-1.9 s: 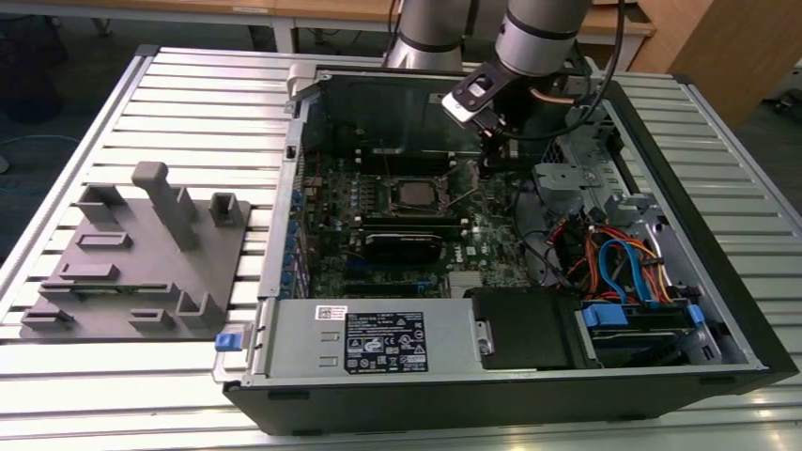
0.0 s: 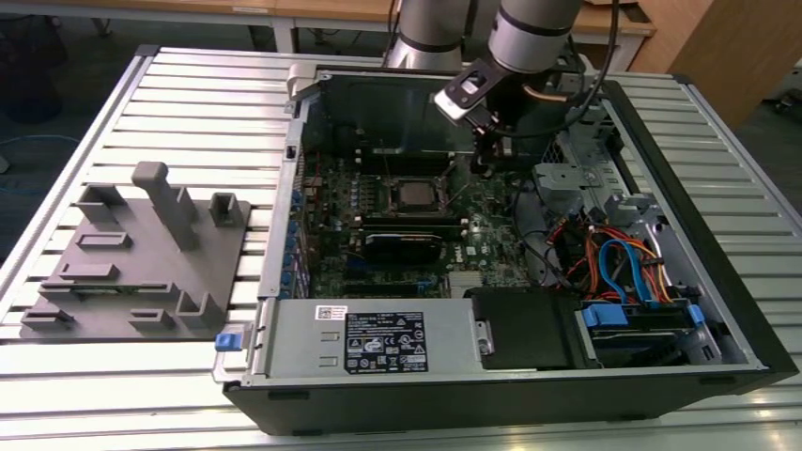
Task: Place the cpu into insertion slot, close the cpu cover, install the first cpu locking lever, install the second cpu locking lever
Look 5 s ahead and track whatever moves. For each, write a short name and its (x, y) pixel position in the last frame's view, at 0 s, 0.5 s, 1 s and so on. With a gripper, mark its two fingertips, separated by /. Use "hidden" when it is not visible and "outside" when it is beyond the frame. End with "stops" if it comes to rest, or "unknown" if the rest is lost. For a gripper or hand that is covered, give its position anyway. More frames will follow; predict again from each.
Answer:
metal CPU locking lever: (461, 189) (460, 188) (458, 187) (456, 186) (454, 185) (452, 184) (449, 184) (447, 184) (444, 183) stops
gripper: (478, 180)/(478, 180) (476, 179)/(476, 179) (474, 179)/(474, 179) (472, 179)/(472, 179) (470, 179)/(470, 179) (467, 179)/(467, 179) (464, 179)/(464, 179) (461, 179)/(461, 179) (459, 179)/(459, 179) stops

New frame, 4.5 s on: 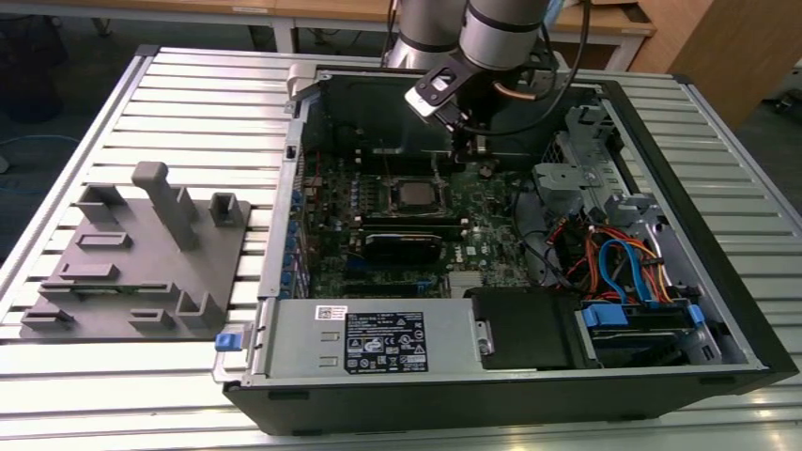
metal CPU locking lever: (441, 182) (438, 182) (435, 182) (432, 183) (429, 184) (426, 186) (424, 188) (422, 190) (420, 192) stops
gripper: (456, 179)/(456, 179) (452, 179)/(452, 179) (448, 180)/(448, 180) (442, 182)/(442, 182) (436, 184)/(436, 184) (433, 187)/(433, 187) (429, 188)/(429, 188) (423, 190)/(423, 190) (417, 192)/(417, 192) stops

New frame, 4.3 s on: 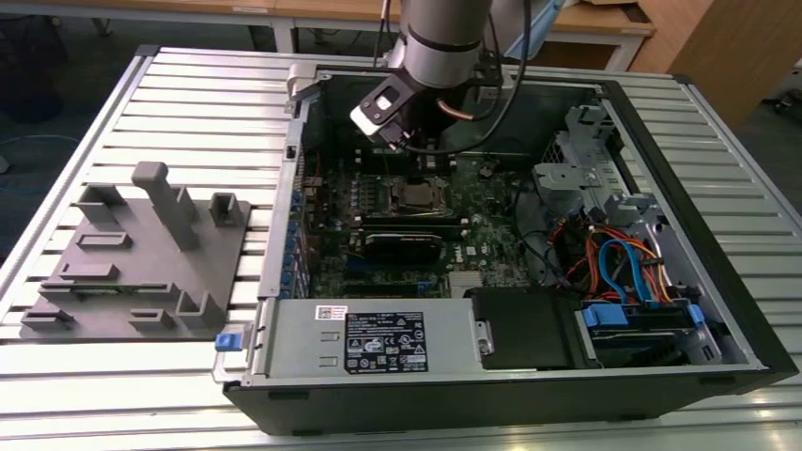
metal CPU locking lever: (419, 193) (418, 195) (416, 197) (416, 200) (415, 202) (414, 205) stops
gripper: (415, 193)/(415, 193) (414, 193)/(414, 193) (410, 194)/(410, 194) (407, 196)/(407, 196) (406, 198)/(406, 198) stops

